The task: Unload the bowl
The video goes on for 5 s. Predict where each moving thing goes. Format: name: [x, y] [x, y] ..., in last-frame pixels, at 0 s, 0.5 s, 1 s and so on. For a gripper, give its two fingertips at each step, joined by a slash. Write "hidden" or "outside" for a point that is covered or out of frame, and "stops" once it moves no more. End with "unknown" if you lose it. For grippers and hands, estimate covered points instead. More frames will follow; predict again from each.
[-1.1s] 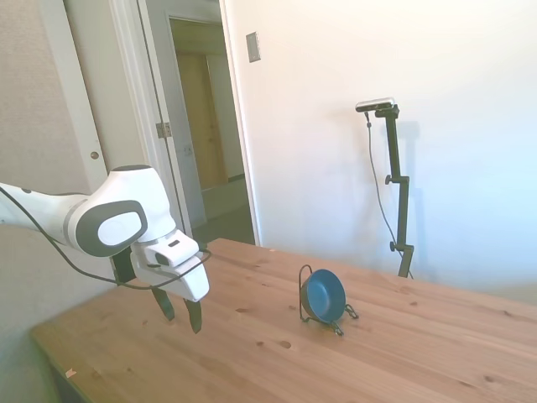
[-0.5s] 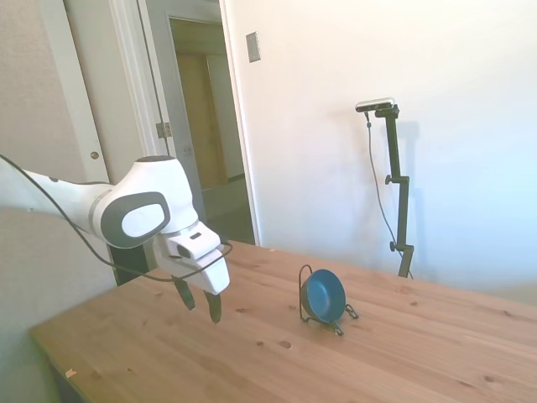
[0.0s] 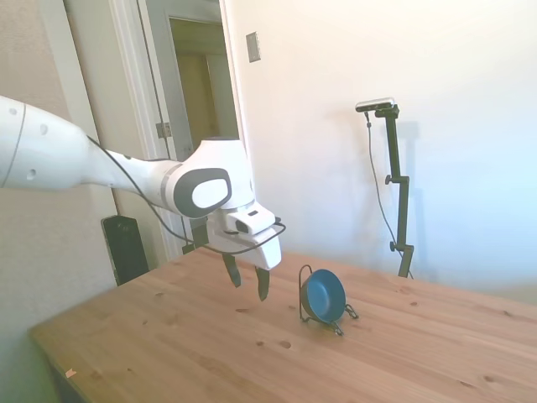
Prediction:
blue bowl: [322, 296] [322, 296] [322, 296] [322, 296] [322, 296] [322, 296] [322, 296] [323, 296] [326, 295] [336, 294] [344, 288]
gripper: [268, 295]/[245, 283] [288, 290]/[263, 278] [306, 291]/[278, 280] [314, 291]/[284, 281] [317, 291]/[286, 281] [317, 295]/[286, 284] [315, 295]/[291, 286] [309, 292]/[298, 289] [304, 291]/[302, 291] [318, 290]/[316, 289] [323, 279]/[323, 279]

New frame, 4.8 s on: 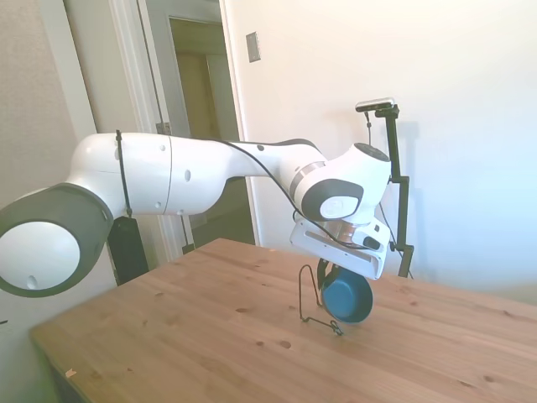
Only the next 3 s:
blue bowl: [347, 295] [331, 278] [281, 277] [244, 320] [246, 342] [249, 346] [249, 346]
gripper: [323, 287]/[323, 287] [304, 269]/[304, 269] [247, 274]/[247, 274] [217, 334]/[217, 334] [221, 343]/[220, 343] [238, 335]/[222, 336] [236, 326]/[209, 324]

